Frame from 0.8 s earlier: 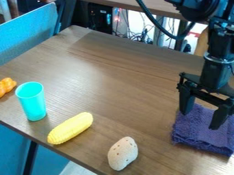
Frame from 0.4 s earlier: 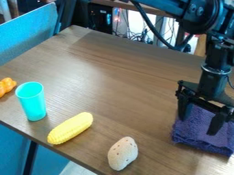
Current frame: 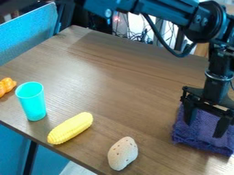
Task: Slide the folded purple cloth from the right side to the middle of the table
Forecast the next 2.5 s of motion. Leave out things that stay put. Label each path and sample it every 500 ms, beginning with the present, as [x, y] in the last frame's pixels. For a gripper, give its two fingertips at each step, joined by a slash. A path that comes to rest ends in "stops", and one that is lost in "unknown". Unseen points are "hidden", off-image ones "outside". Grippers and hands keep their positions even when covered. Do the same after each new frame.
folded purple cloth: [206, 129] [187, 125] [158, 113] [120, 93] [115, 92] [115, 92]
black robot gripper: [188, 125]/[216, 137] [171, 122]/[198, 137] [143, 110]/[168, 125] [108, 89]/[129, 101] [103, 88]/[122, 100] [102, 69]/[125, 78]

